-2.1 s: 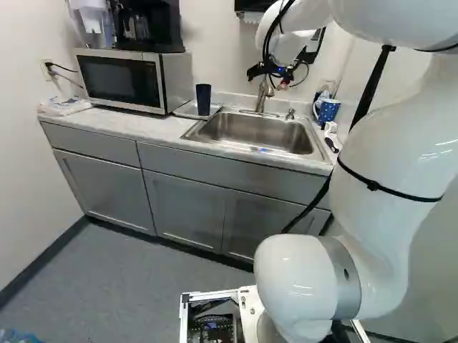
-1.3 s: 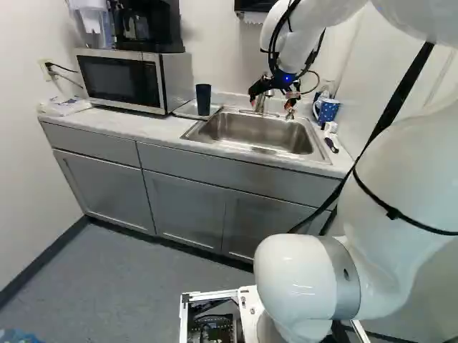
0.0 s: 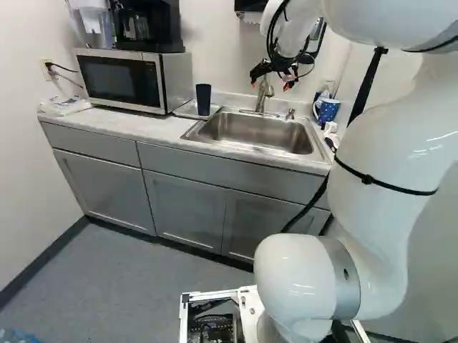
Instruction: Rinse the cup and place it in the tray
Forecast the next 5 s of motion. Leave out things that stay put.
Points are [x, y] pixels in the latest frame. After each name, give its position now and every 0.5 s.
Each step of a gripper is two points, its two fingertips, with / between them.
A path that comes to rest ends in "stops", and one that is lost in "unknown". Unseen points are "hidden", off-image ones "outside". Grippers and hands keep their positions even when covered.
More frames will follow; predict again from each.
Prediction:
black gripper with orange tips: [253, 87]/[284, 91] [255, 75]/[285, 79] [251, 66]/[281, 70] [245, 61]/[274, 65] [240, 58]/[269, 62] [239, 59]/[267, 63] [239, 61]/[266, 64] [238, 64]/[264, 67] [238, 67]/[263, 70] [237, 69]/[264, 73] [237, 72]/[265, 76]

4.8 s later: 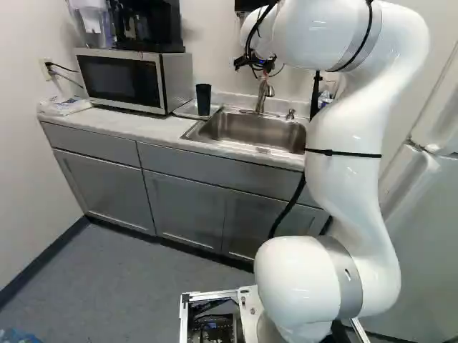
black gripper with orange tips: [237, 71]/[264, 75] [237, 72]/[266, 75] [240, 69]/[269, 73] [246, 74]/[276, 78] [251, 86]/[283, 89] [255, 98]/[288, 101] [258, 109]/[292, 112] stops

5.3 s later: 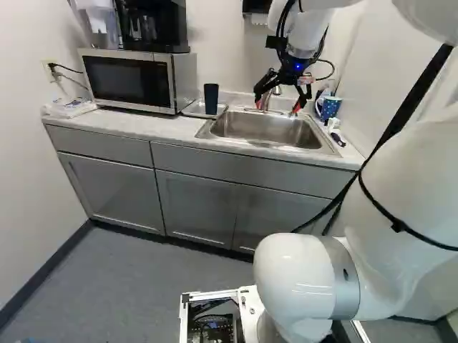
metal faucet handle: hidden [258, 77] [254, 76] [251, 75] stops
black gripper with orange tips: [258, 109]/[293, 113] [258, 109]/[293, 112] [258, 108]/[293, 112] [258, 108]/[293, 112] [258, 108]/[293, 112] [257, 110]/[292, 114] [255, 111]/[291, 116] [252, 118]/[288, 121] [249, 124]/[283, 127] [244, 130]/[278, 132] [240, 137]/[274, 139]

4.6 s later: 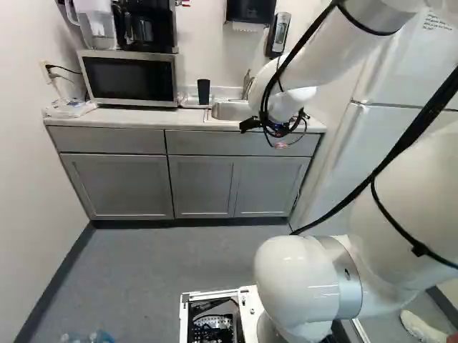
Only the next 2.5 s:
black gripper with orange tips: [243, 131]/[277, 134] [240, 138]/[273, 140] [237, 145]/[270, 147] [236, 149]/[268, 152] [234, 154]/[267, 156] [233, 156]/[266, 159]

